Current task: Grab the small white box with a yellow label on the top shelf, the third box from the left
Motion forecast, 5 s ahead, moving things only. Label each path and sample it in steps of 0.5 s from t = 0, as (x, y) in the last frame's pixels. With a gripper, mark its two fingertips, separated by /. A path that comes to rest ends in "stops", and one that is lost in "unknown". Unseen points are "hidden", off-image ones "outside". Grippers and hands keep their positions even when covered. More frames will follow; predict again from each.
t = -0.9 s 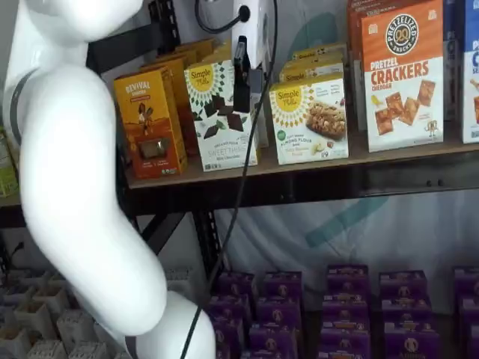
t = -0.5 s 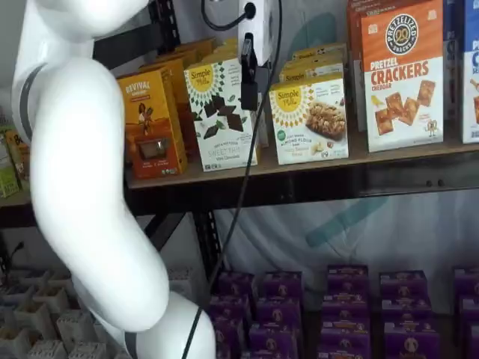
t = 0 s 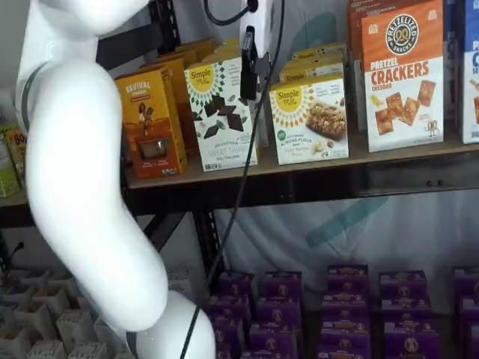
gripper: (248, 97)/(259, 76) (256, 95)/(266, 72) (267, 96)/(276, 74) (276, 99)/(284, 78) (280, 102)/(287, 84) (283, 105)/(289, 88) (286, 108)/(293, 92) (288, 110)/(294, 95) (287, 111)/(293, 97) stops

